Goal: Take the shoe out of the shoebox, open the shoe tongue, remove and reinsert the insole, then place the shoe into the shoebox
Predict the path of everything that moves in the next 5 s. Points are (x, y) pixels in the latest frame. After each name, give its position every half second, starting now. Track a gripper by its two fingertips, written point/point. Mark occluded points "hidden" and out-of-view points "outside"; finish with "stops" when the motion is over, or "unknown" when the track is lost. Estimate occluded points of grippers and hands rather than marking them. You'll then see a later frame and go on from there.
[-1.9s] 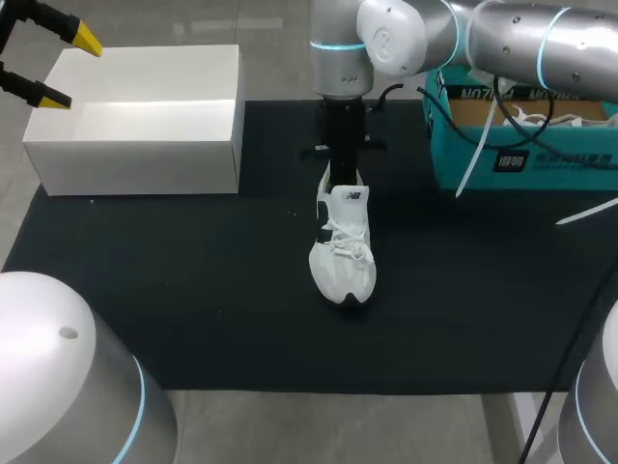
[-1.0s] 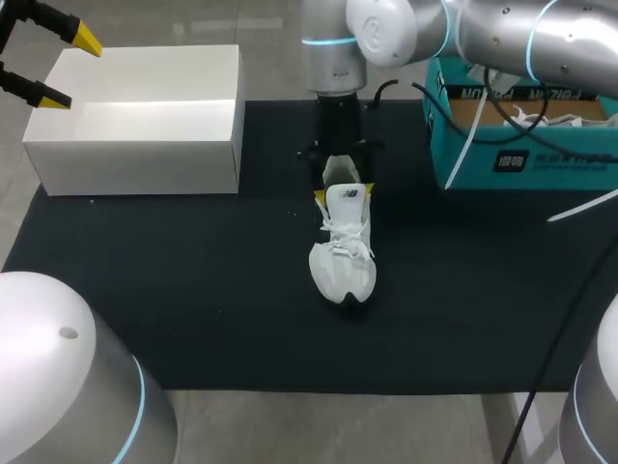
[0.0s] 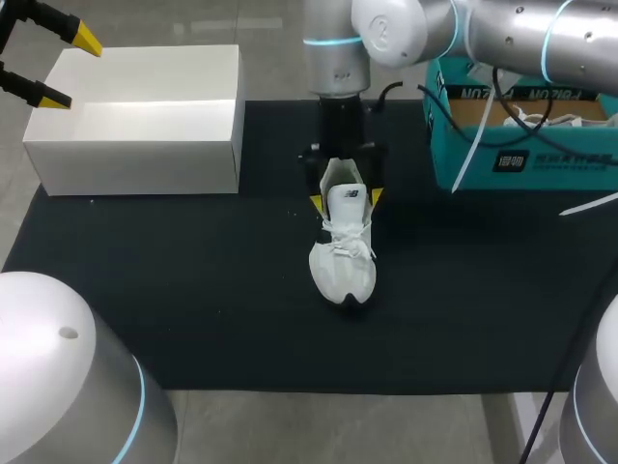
robot's right gripper: (322, 212)/(368, 207) (320, 225)/(370, 222) (341, 223)/(362, 221) (351, 217)/(351, 217) (354, 214)/(354, 214) (370, 222)/(371, 222) (362, 217)/(362, 217) (355, 211)/(355, 211) (349, 208)/(349, 208) (345, 205)/(345, 205) (311, 171)/(311, 171)

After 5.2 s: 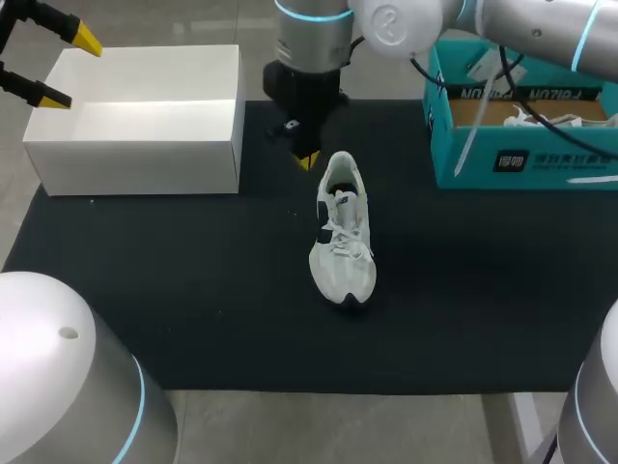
white sneaker with black patches: (343, 232) (343, 232) (343, 232) (343, 232) (343, 232) (343, 232) (346, 225) (350, 216) (360, 183) (377, 128) (381, 97)
robot's right gripper: (304, 168)/(304, 168) (308, 167)/(308, 167) (347, 151)/(346, 143) (344, 145)/(343, 132) (347, 161)/(346, 145) (350, 185)/(348, 154) (348, 184)/(348, 161) (344, 175)/(344, 170) (342, 134)/(342, 130) (344, 77)/(344, 72) (343, 45)/(343, 40)

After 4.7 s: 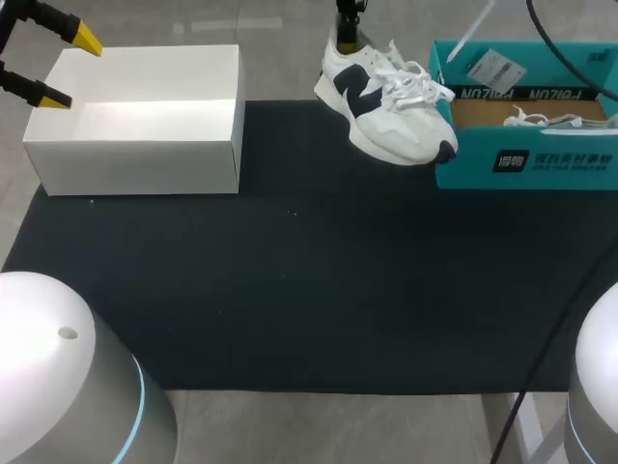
white sneaker with black patches: (384, 104) (387, 90) (430, 71) (494, 58) (519, 50) (530, 48) (581, 40) (602, 39) (586, 33) (562, 26) (544, 10)
robot's right gripper: (345, 55)/(344, 51) (343, 45)/(343, 41) (404, 13)/(405, 8) outside outside outside outside outside outside (614, 2)/outside outside

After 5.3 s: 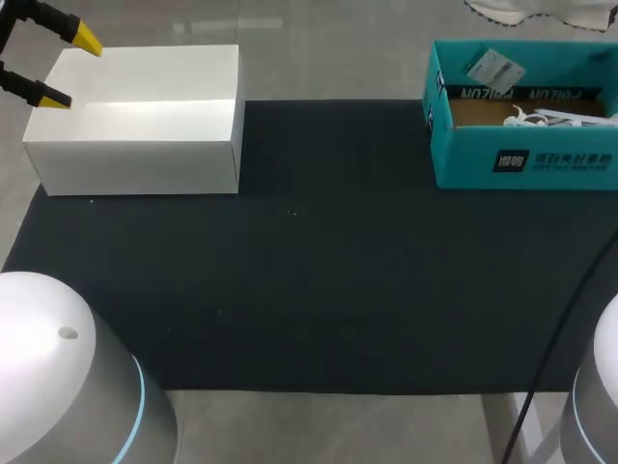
white sneaker with black patches: (543, 0) (542, 14) (542, 39) (546, 46) (543, 61) (539, 79) (535, 89) (532, 97) (531, 102) stops
robot's right gripper: outside (615, 21)/outside (611, 50)/(616, 51) (615, 55)/outside (606, 67)/(612, 69) (603, 84)/(609, 85) (599, 96)/(605, 98) (595, 109)/(601, 110) (587, 99)/(609, 104) (572, 63)/(613, 76) (561, 53)/(604, 65)

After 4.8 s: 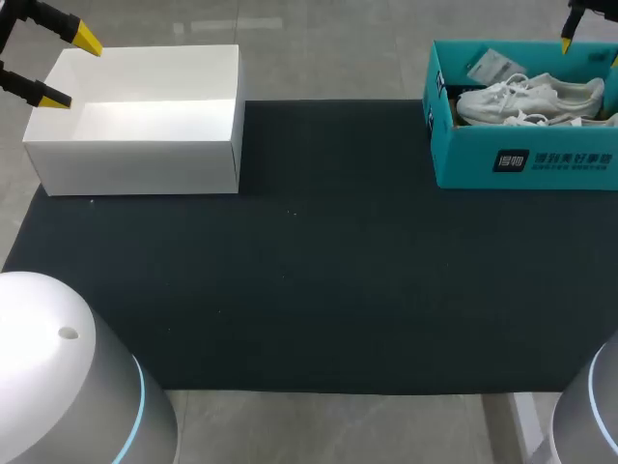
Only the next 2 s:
robot's left gripper: (100, 55)/(73, 102) (100, 55)/(73, 102) (133, 33)/(101, 85) (138, 46)/(115, 97) (139, 48)/(134, 94)
robot's right gripper: (566, 52)/(608, 65) (560, 61)/(604, 73) (556, 75)/(602, 86) (555, 87)/(605, 97) (570, 130)/outside

